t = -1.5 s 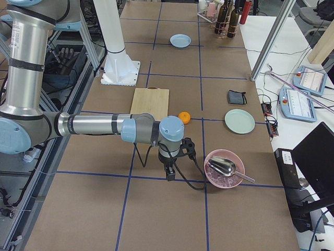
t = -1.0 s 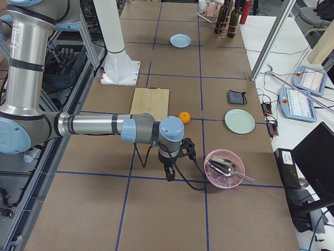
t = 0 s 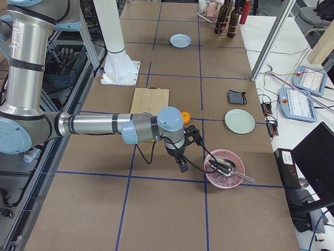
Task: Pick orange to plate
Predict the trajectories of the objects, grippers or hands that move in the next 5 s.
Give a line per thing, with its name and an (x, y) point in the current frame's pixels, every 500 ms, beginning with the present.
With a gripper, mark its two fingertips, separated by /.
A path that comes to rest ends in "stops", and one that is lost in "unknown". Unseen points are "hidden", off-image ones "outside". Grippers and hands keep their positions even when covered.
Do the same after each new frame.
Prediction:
light blue plate: (181, 41) (181, 41) (181, 41) (181, 41) (181, 41) (181, 41) (183, 42) (185, 45) (185, 57) (184, 69) (184, 74)
robot's left gripper: outside (194, 1)/(189, 5) (187, 16)/(185, 19) (183, 27)/(182, 30) (180, 34)/(180, 36) (181, 36)/(180, 38) (181, 37)/(181, 37) (186, 40)/(186, 40) (193, 51)/(193, 51) (187, 66)/(187, 66) (186, 68)/(186, 68)

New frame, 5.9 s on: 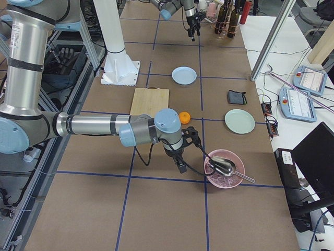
orange: (184, 118) (184, 118) (184, 118) (184, 118) (184, 118) (184, 118) (184, 117) (185, 111) (187, 106) (186, 91) (186, 71)
robot's left gripper: (198, 38)/(193, 43) (204, 7)/(199, 12) outside outside stops
robot's right gripper: (174, 153)/(182, 170) (181, 142)/(187, 159) (191, 123)/(198, 139) (188, 106)/(193, 119) (186, 106)/(189, 118) (184, 108)/(186, 119) (183, 112)/(186, 122) (183, 114)/(186, 123) (185, 109)/(187, 117) (188, 81)/(188, 89) (187, 68)/(186, 74)

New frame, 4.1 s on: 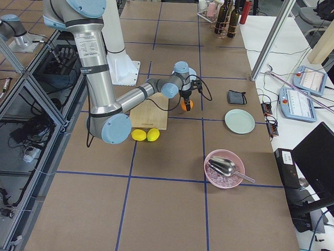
orange: (187, 105) (186, 85) (186, 67) (186, 70) (185, 72) (185, 74) hidden hidden hidden hidden hidden
robot's right gripper: (187, 102)/(188, 111) (187, 75)/(187, 83) (187, 67)/(185, 73) (185, 72)/(184, 77) (185, 72)/(184, 78) (186, 68)/(185, 75) (195, 69)/(196, 77) (200, 88)/(205, 97) (193, 128)/(200, 141) (173, 154)/(176, 171) (166, 161)/(168, 179)

